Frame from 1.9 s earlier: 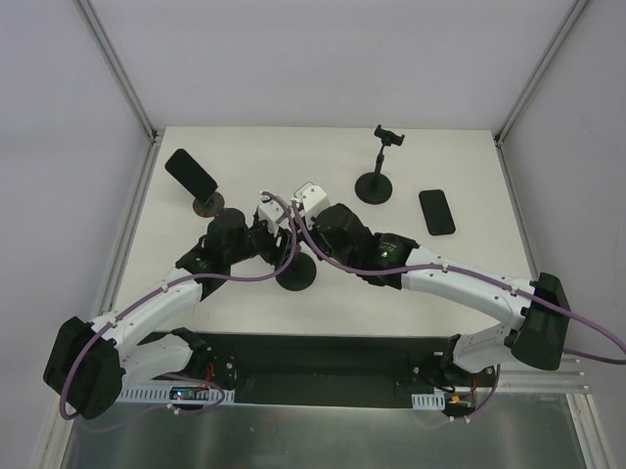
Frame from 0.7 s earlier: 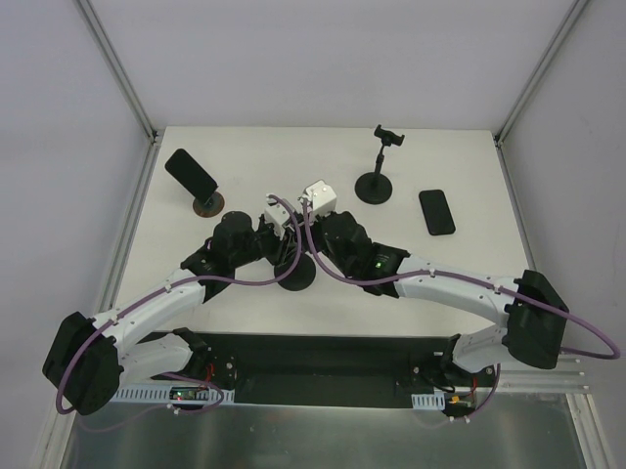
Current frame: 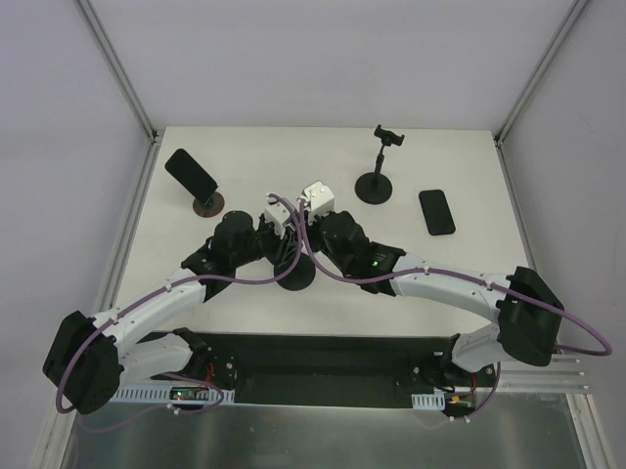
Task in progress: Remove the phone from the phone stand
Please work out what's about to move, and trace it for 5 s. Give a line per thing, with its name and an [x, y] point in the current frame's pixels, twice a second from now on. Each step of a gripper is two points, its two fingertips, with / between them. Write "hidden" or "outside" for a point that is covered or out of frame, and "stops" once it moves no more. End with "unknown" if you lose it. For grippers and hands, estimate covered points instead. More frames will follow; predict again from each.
phone with light blue case: hidden hidden hidden [328, 229] [354, 218] [382, 208] [404, 220] [413, 231] [406, 234] [384, 236] [364, 239]
black clamp phone stand: [294, 253] [298, 255] [301, 258] [302, 261] [294, 254] [278, 240] [305, 204] [330, 176] stops
robot's left gripper: [297, 236]/[303, 242] [296, 241]/[302, 246] [298, 240]/[304, 245] [299, 240]/[305, 244] [278, 228]/[286, 231] [271, 222]/[279, 225] [303, 186]/[310, 190] [331, 157]/[338, 160] [311, 144]/[339, 160] [323, 189]/[346, 222] [343, 229]/[362, 265]
robot's right gripper: [301, 221]/[304, 220] [306, 229]/[309, 227] [317, 227]/[320, 225] [325, 222]/[328, 222] [374, 205]/[378, 205] [386, 198]/[390, 198] [406, 211]/[410, 211] [415, 223]/[419, 223] [410, 225]/[414, 225] [391, 224]/[394, 224] [366, 229]/[369, 230]

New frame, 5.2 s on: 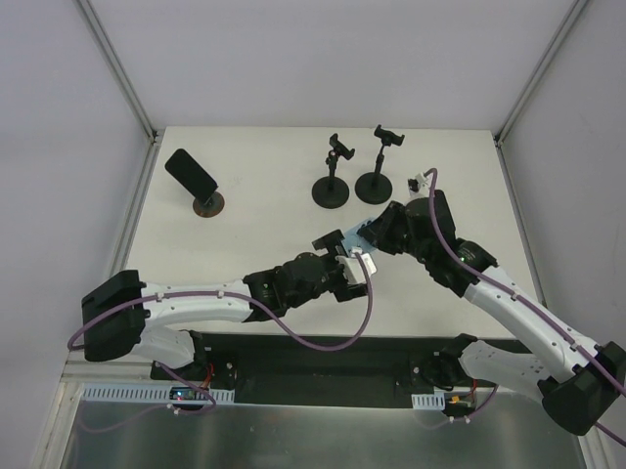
phone with light blue case: [358, 240] [353, 236] [349, 241] [337, 246] [323, 248] [325, 249] [324, 249] [351, 244] [402, 232] [459, 222] [463, 217]
robot's left gripper: [346, 238]/[363, 273] [336, 234]/[350, 250] [339, 247]/[341, 249] [329, 255]/[331, 256] [327, 260]/[329, 261] [330, 259]/[332, 260] [328, 261]/[330, 262] [305, 242]/[325, 253] [241, 210]/[269, 218] [222, 222]/[253, 231] [210, 220]/[243, 228]
robot's right gripper: [360, 231]/[363, 232] [356, 228]/[359, 230] [347, 216]/[368, 226] [353, 209]/[379, 206] [322, 232]/[347, 224] [307, 238]/[334, 229] [308, 236]/[335, 229] [334, 235]/[361, 230] [388, 223]/[417, 218] [448, 212]/[477, 208] [461, 201]/[487, 194]

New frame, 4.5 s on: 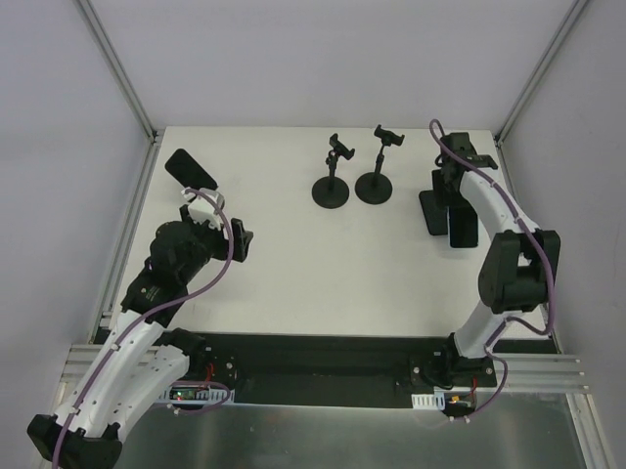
phone with light blue case: [463, 222] [463, 217] [464, 211] stops
robot's left gripper: [220, 221]/[252, 231] [210, 220]/[243, 228] [211, 221]/[244, 230] [212, 221]/[245, 231] [214, 222]/[246, 231] [214, 222]/[246, 231] [213, 223]/[245, 232] [212, 223]/[244, 232] [212, 223]/[244, 232] [207, 222]/[241, 230] [173, 194]/[207, 186]
robot's right gripper: [451, 210]/[480, 207] [461, 202]/[487, 194] [454, 202]/[479, 195] [451, 202]/[476, 196] [446, 200]/[476, 193] [452, 184]/[484, 180] [395, 194]/[423, 195] [384, 202]/[410, 208] [398, 196]/[422, 208] [406, 193]/[432, 206] [398, 220]/[425, 226]

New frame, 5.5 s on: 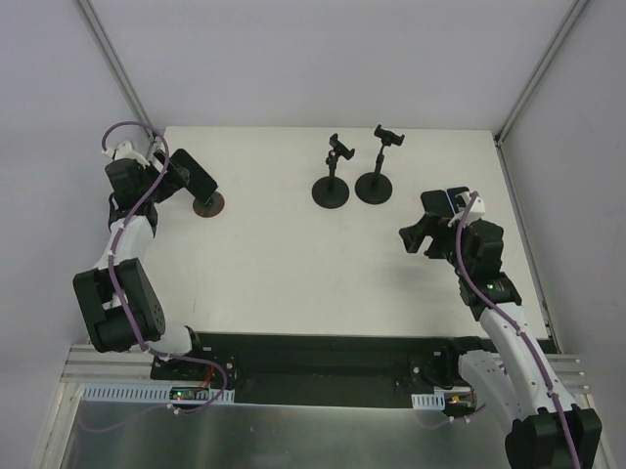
black phone: [191, 175] [191, 175] [191, 175] [193, 173] [191, 168] [214, 169] [273, 216] [293, 236] stops
robot's left gripper: [164, 182]/[187, 169] [173, 169]/[186, 163] [170, 162]/[180, 158] [174, 160]/[175, 159] [169, 152]/[171, 152] [198, 157]/[199, 156] [260, 203]/[261, 202] [273, 218]/[274, 218] stops
robot's right gripper: [401, 229]/[429, 231] [399, 231]/[428, 232] [398, 232]/[426, 233] [397, 233]/[425, 233] [396, 233]/[424, 233] [383, 232]/[410, 227] [330, 247]/[355, 231] [298, 258]/[323, 235] [286, 260]/[312, 236] [286, 253]/[314, 230] [282, 256]/[308, 233]

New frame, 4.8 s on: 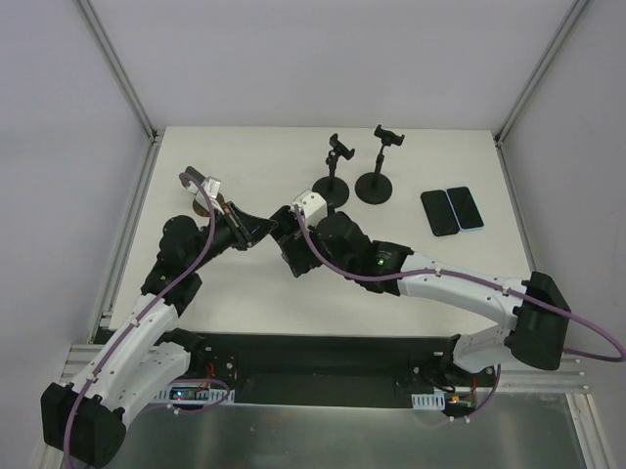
black phone: [295, 237] [295, 242] [323, 243] [381, 228] [408, 218] stops
robot's left gripper: [275, 221]/[276, 220] [275, 222]/[276, 222] [251, 222]/[269, 224] [198, 237]/[233, 241] [193, 245]/[229, 248] [192, 245]/[229, 248] [193, 245]/[230, 248] [193, 245]/[230, 248] [197, 247]/[233, 248] [170, 212]/[204, 202] [173, 195]/[194, 182]
robot's right gripper: [283, 254]/[311, 231] [287, 255]/[307, 236] [310, 262]/[329, 241] [382, 231]/[406, 222] [400, 223]/[424, 219] [403, 223]/[426, 219] [400, 221]/[428, 217] [404, 211]/[436, 207] [423, 207]/[459, 210] [441, 216]/[479, 221] [442, 225]/[480, 230]

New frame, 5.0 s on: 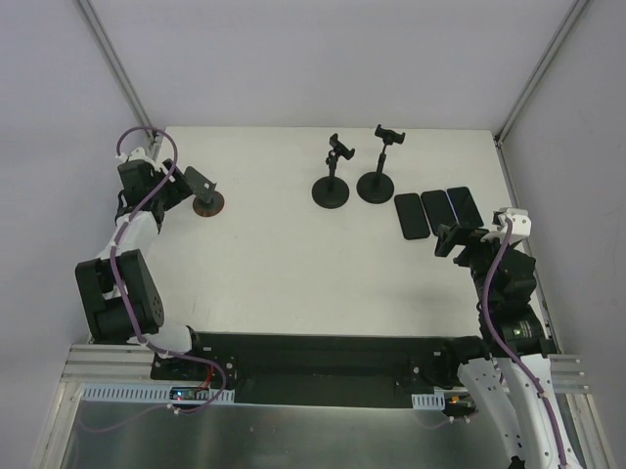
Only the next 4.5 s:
grey stand with round wooden base: [203, 192] [243, 185] [283, 182] [300, 187] [296, 187] stops
robot's left gripper: [174, 194]/[193, 182] [206, 175]/[206, 175] [276, 165]/[276, 165] [291, 173]/[291, 173] [290, 174]/[290, 174] [288, 170]/[299, 170] [254, 167]/[281, 168] [179, 219]/[214, 219] [178, 244]/[214, 243] [178, 246]/[214, 244]
robot's right gripper: [442, 225]/[480, 230] [440, 225]/[477, 230] [439, 226]/[476, 230] [437, 226]/[474, 230] [436, 226]/[473, 230] [436, 226]/[472, 230] [459, 224]/[498, 233] [479, 226]/[519, 241] [476, 232]/[516, 246] [472, 230]/[512, 242]

